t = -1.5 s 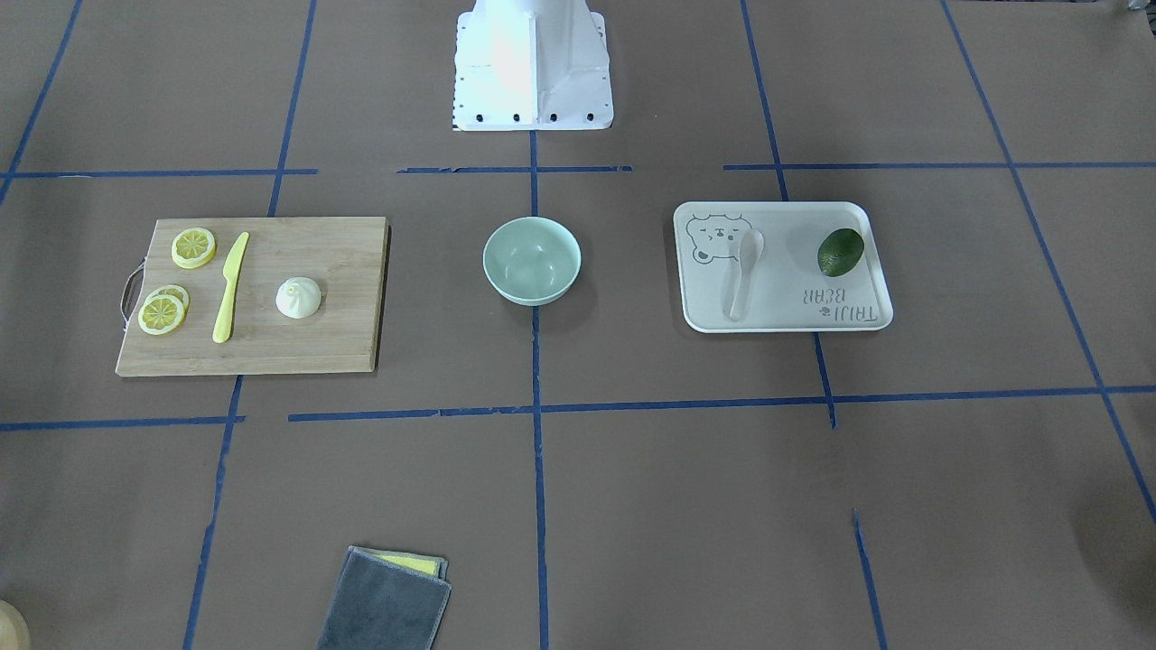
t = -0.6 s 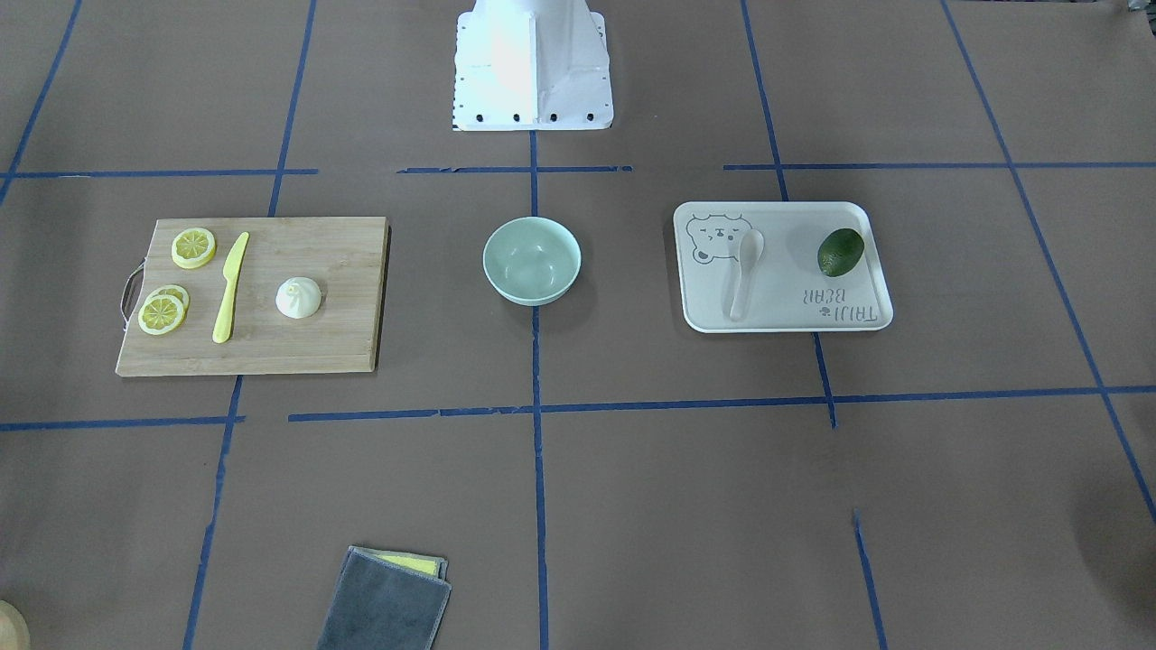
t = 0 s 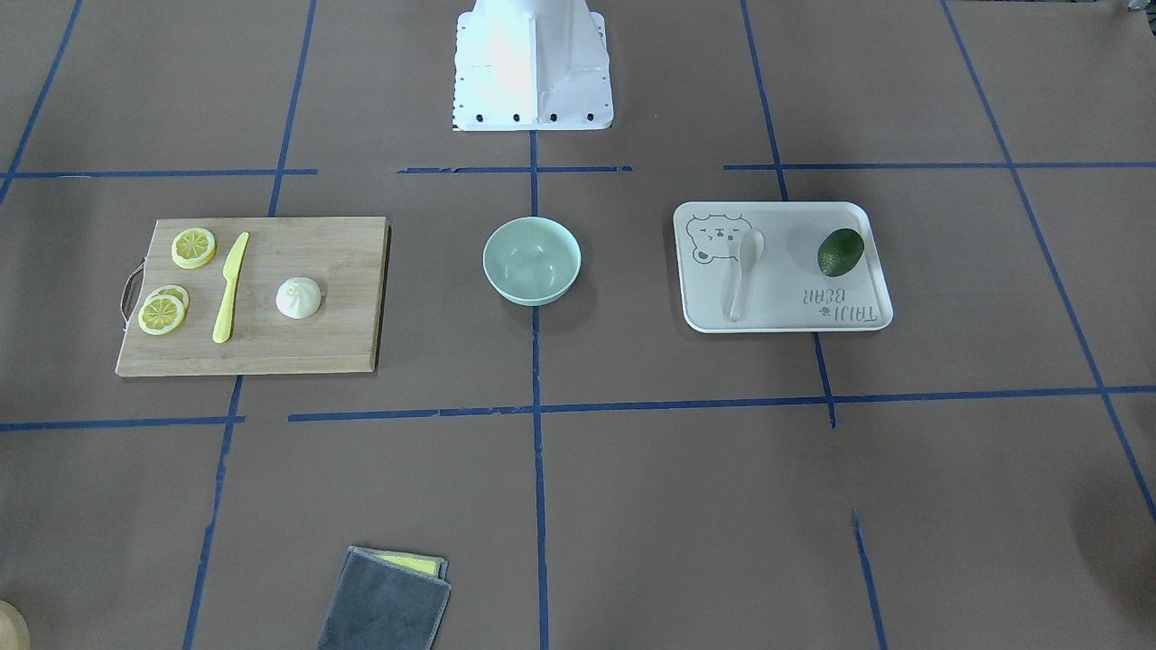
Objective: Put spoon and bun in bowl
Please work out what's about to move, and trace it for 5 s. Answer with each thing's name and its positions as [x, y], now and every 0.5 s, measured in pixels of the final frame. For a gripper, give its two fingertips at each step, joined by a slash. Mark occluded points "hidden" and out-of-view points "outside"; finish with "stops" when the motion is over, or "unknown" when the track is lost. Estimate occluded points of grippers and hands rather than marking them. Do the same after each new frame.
white spoon: [744, 269] [744, 269] [744, 269] [744, 269] [744, 270] [743, 271] [741, 272] [705, 273] [608, 276] [552, 277] [535, 279]
robot's left gripper: outside [1138, 285]/[1069, 250] [894, 304]/[838, 273] [798, 316]/[743, 295] [770, 305]/[724, 289] [759, 299]/[720, 285] [747, 295]/[736, 291] [710, 295]/[699, 290] [602, 294]/[590, 290] [537, 287]/[525, 285] [544, 300]/[525, 297]

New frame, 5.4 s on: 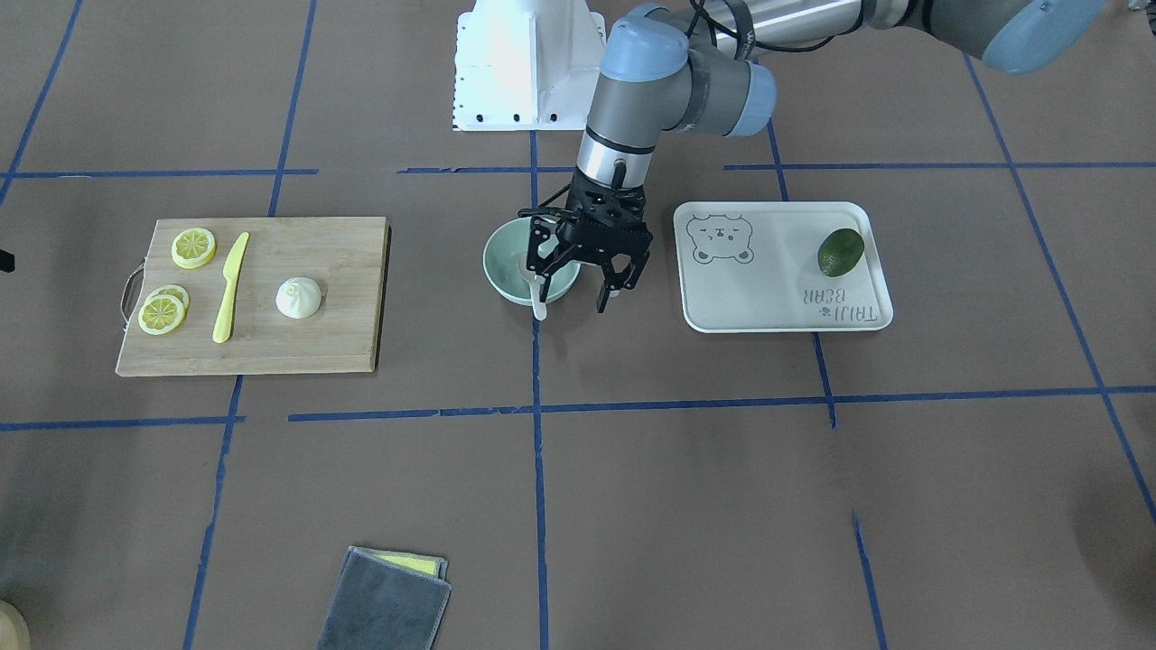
white bun: [298, 298] [298, 298] [298, 298] [306, 297] [338, 291] [371, 285] [426, 267] [505, 235] [524, 235] [523, 237] [535, 245]
robot's left gripper: [597, 310]/[545, 300] [706, 314]/[651, 298] [725, 312]/[669, 295] [726, 313]/[669, 296] [728, 314]/[670, 297] [730, 313]/[671, 296] [753, 293]/[694, 276] [763, 289]/[704, 272] stops
robot's right gripper: [16, 264]/outside [198, 260]/[131, 279] [318, 280]/[253, 290] [324, 289]/[262, 296] [322, 292]/[272, 298] [333, 289]/[313, 292] [459, 251]/[451, 252] [521, 223]/[515, 223] [534, 228]/[521, 229] [540, 232]/[513, 234] [541, 234]/[510, 236]

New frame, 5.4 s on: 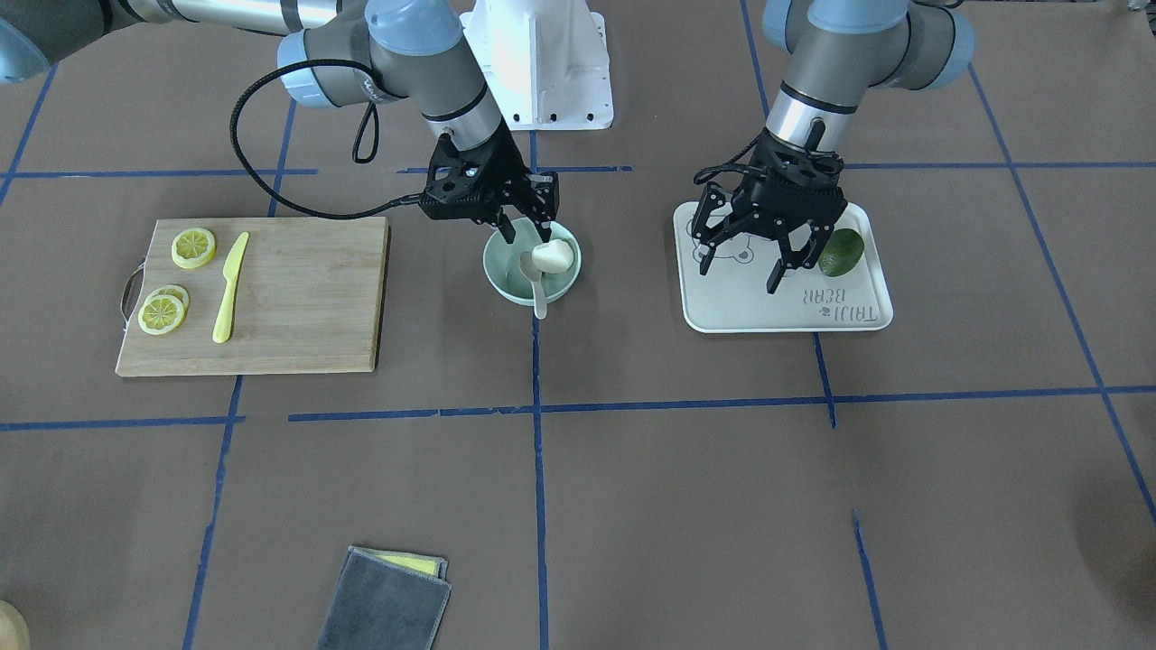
robot's left gripper: [769, 290]/[707, 273] [845, 301]/[781, 285] [1022, 290]/[947, 266] [1134, 278]/[1061, 257] outside/[1089, 248] outside/[1095, 244] outside/[1154, 220] stops
robot's right gripper: [543, 237]/[511, 238] [512, 230]/[463, 234] [302, 273]/[235, 282] [66, 268]/outside outside outside outside outside outside outside outside

